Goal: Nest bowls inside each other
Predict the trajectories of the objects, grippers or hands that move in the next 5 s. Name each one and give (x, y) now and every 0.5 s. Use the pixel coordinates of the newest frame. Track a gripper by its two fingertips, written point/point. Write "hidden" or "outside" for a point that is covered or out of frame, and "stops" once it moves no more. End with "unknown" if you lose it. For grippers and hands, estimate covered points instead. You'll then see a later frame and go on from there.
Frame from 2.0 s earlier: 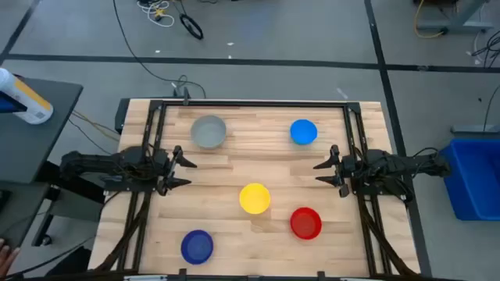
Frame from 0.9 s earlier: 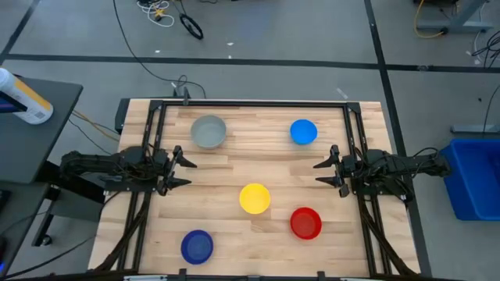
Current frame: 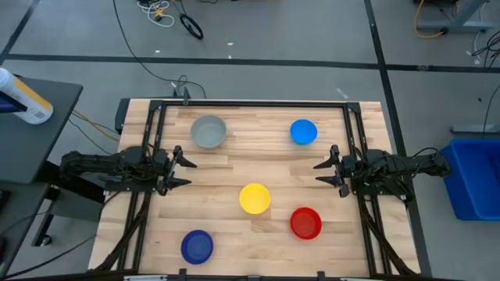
robot's left gripper: (197, 167)/(191, 181) (197, 163)/(192, 177) (197, 162)/(193, 176) (196, 156)/(194, 169) (198, 150)/(199, 164) (208, 139)/(212, 153) (210, 128)/(216, 141) (198, 123)/(204, 136) (192, 132)/(196, 145) (189, 128)/(193, 140) (193, 136)/(196, 148)
robot's right gripper: (315, 178)/(313, 168) (316, 179)/(313, 168) (317, 177)/(314, 166) (317, 176)/(314, 166) (305, 164)/(306, 156) (273, 155)/(274, 145) (282, 133)/(286, 125) (290, 144)/(293, 136) (289, 141)/(293, 132) (287, 145)/(290, 136) (287, 145)/(290, 136)

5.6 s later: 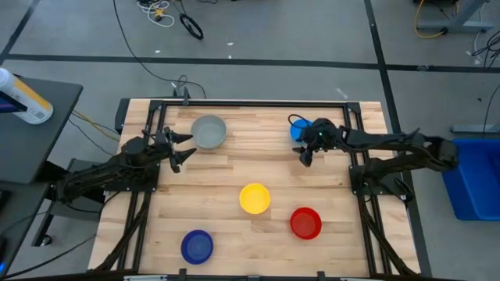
light blue bowl: (303, 132) (303, 132) (301, 131) (287, 127) (255, 125) (220, 123) (210, 129) (212, 127) (211, 129) stops
robot's right gripper: (292, 149)/(296, 141) (293, 146)/(297, 138) (292, 141)/(293, 140) (281, 135)/(281, 135) (249, 132)/(249, 132) (220, 131)/(220, 131) (209, 137)/(209, 137) (212, 135)/(212, 135) (213, 133)/(213, 132) (213, 133)/(214, 129) (217, 161)/(216, 156)

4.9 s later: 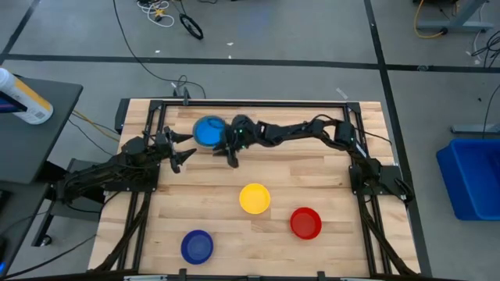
yellow bowl: (255, 198) (255, 198) (255, 198) (255, 198) (255, 198) (254, 198) (252, 196) (250, 195) (234, 172) (215, 143) (210, 130)
robot's right gripper: (214, 154)/(213, 150) (230, 177)/(229, 169) (255, 183)/(255, 170) (257, 190)/(257, 179) (259, 189)/(260, 180) (259, 190)/(259, 183) (258, 190)/(259, 183) (254, 182)/(254, 182) (239, 145)/(239, 145) (218, 120)/(218, 120) (216, 118)/(216, 118)

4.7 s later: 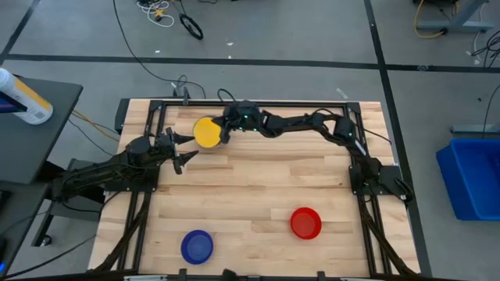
robot's right gripper: (212, 120)/(212, 120) (217, 118)/(217, 118) (217, 126)/(219, 123) (211, 124)/(215, 116) (214, 151)/(215, 142) (251, 171)/(254, 161) (284, 196)/(288, 187) (301, 210)/(305, 201) (308, 212)/(312, 202) (308, 215)/(312, 207) (305, 213)/(307, 207)

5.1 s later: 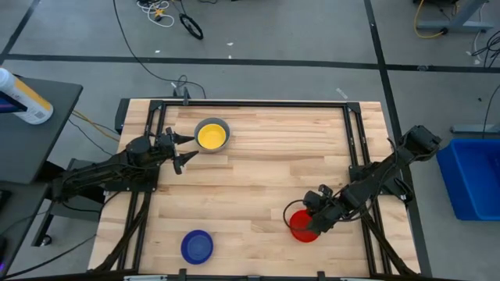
red bowl: (305, 226) (295, 217) (259, 176) (241, 157) (222, 138) (216, 131) (218, 132) (216, 134) stops
robot's right gripper: (305, 213)/(306, 210) (297, 203)/(297, 203) (267, 162)/(267, 161) (240, 133)/(240, 133) (220, 120)/(220, 120) (222, 119)/(222, 119) (224, 122)/(224, 122) (223, 124)/(225, 122) (217, 125)/(220, 118) (219, 146)/(219, 137) (276, 151)/(277, 142)

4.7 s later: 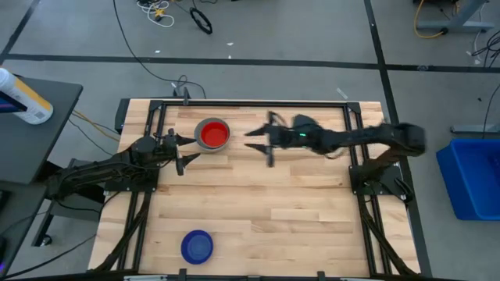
robot's left gripper: (196, 141)/(200, 154) (196, 141)/(200, 154) (196, 141)/(200, 154) (196, 141)/(200, 154) (196, 141)/(200, 154) (196, 140)/(200, 152) (196, 141)/(200, 152) (198, 147)/(200, 158) (196, 174)/(196, 183) (194, 193)/(193, 203) (203, 210)/(202, 225)
robot's right gripper: (244, 144)/(244, 135) (283, 155)/(284, 148) (297, 168)/(296, 161) (307, 169)/(306, 161) (313, 160)/(314, 152) (312, 157)/(313, 149) (312, 157)/(314, 149) (312, 158)/(313, 150) (312, 163)/(312, 154) stops

